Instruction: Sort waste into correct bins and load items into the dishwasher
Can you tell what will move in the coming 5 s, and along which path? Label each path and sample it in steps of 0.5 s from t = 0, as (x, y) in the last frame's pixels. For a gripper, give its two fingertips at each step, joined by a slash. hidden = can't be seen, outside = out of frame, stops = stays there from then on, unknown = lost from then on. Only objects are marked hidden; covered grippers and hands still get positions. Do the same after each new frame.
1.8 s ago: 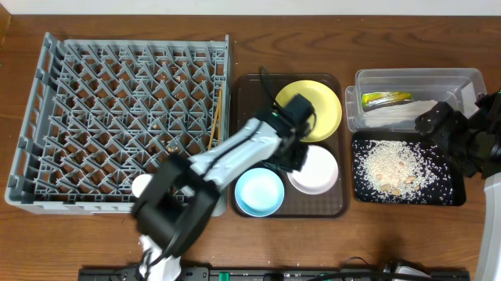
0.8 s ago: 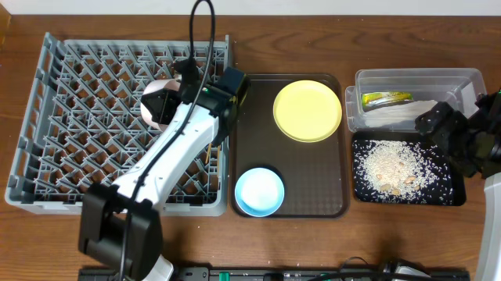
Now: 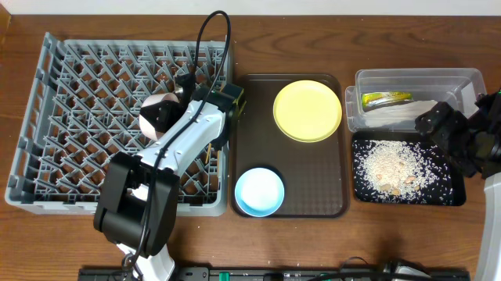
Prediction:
pale pink bowl: (160, 116) (159, 116) (169, 121) (180, 132) (183, 137) stops
light blue bowl: (259, 192) (259, 192) (259, 192) (259, 192) (259, 192) (259, 192) (259, 192) (261, 192) (272, 189) (284, 187) (286, 187)
robot's left gripper: (144, 108)/(145, 109) (141, 108)/(142, 109) (154, 117)/(158, 117) (179, 136)/(197, 137) (226, 108)/(248, 107) (240, 134)/(242, 134) (262, 173)/(264, 174) (267, 185)/(268, 185) (305, 190)/(306, 190) (267, 170)/(284, 178) (256, 172)/(269, 177)

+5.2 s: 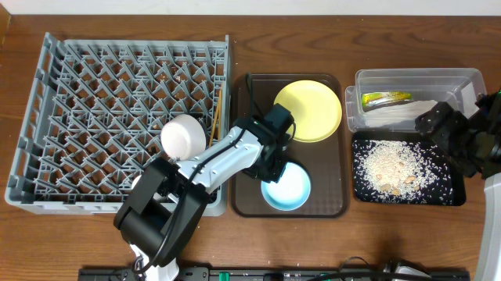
light blue bowl: (286, 187) (290, 166) (193, 76) (182, 75) (184, 79) (198, 91) (206, 95) stops
robot's left gripper: (267, 176)/(269, 177) (265, 157)/(266, 158) (174, 78)/(176, 78) (169, 74)/(170, 74) (172, 77)/(173, 77) (203, 83)/(212, 85) (218, 92)/(237, 96) (197, 124)/(204, 123) (196, 130)/(208, 127) (191, 136)/(210, 132) (181, 137)/(200, 134)

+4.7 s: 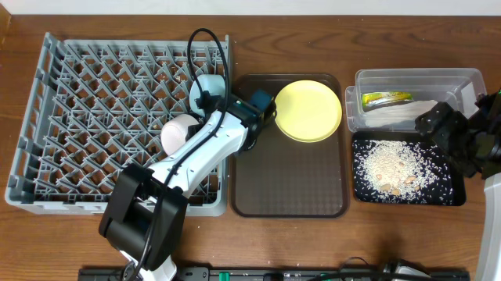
pale pink bowl: (183, 137) (183, 137) (182, 136) (181, 135) (182, 136) (182, 136) (182, 134) (182, 128) (183, 126) hidden (184, 126)
robot's left gripper: (185, 139)/(204, 135) (186, 134)/(205, 130) (184, 136)/(202, 133) (178, 136)/(197, 134) (179, 133)/(199, 135) (189, 133)/(209, 129) (184, 140)/(203, 138) (173, 136)/(191, 137) (174, 136)/(193, 136) (159, 105)/(160, 104) (167, 109)/(169, 109)

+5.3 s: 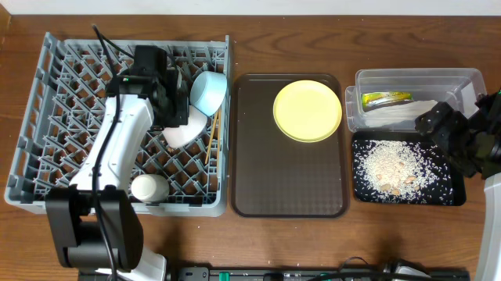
yellow plate: (308, 111) (308, 111) (308, 111) (308, 111) (308, 111) (308, 111) (307, 111) (305, 110) (291, 114) (302, 98) (259, 94)
robot's left gripper: (174, 119)/(176, 119) (172, 135)/(173, 135) (175, 127)/(188, 125) (251, 97)/(275, 98) (260, 117)/(281, 115) (261, 119)/(278, 117) (241, 98)/(265, 98) (233, 107)/(257, 107) (230, 107)/(255, 107) (234, 104)/(265, 104) (261, 106)/(282, 108)
robot's right gripper: (419, 120)/(450, 149) (419, 120)/(450, 149) (419, 120)/(451, 149) (419, 120)/(450, 149) (419, 120)/(450, 149) (420, 119)/(452, 149) (363, 109)/(381, 124) (310, 125)/(325, 138) (315, 133)/(315, 133) (339, 103)/(339, 103) (323, 107)/(323, 107)

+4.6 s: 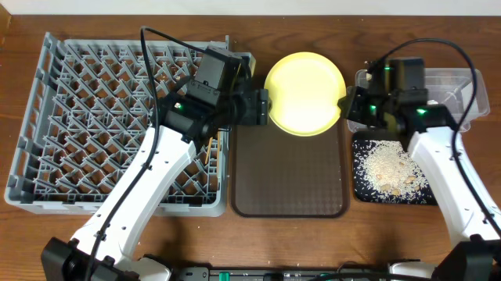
yellow plate: (305, 94) (248, 94) (190, 95) (155, 98) (155, 106) (156, 112) hidden (161, 116) hidden hidden hidden
robot's left gripper: (241, 102)/(272, 103) (268, 106)/(276, 107) (203, 89)/(208, 90) (137, 91)/(142, 92) (136, 97)/(141, 98) (133, 99)/(154, 104) (159, 93)/(190, 103) (181, 102)/(212, 113) (166, 114)/(211, 114) stops
robot's right gripper: (340, 102)/(340, 102) (320, 108)/(322, 107) (316, 113)/(331, 111) (318, 112)/(337, 110) (318, 112)/(338, 111) (318, 112)/(338, 111) (319, 113)/(338, 112) (321, 112)/(340, 111) (338, 107)/(376, 94) (342, 109)/(382, 96) (366, 131)/(417, 110)

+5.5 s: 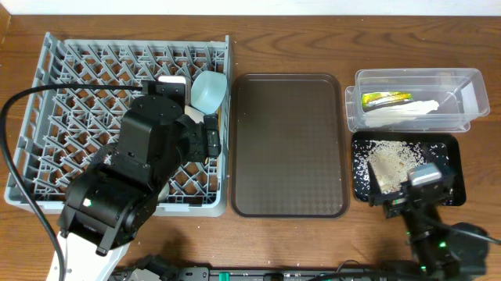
robot's left gripper: (167, 115)/(213, 114) (167, 115)/(213, 114) (167, 115)/(213, 114) (166, 118)/(212, 117) (131, 113)/(173, 103) (117, 149)/(155, 140) (127, 159)/(162, 149) (133, 164)/(166, 154) stops
robot's right gripper: (369, 162)/(419, 149) (358, 164)/(403, 153) stops

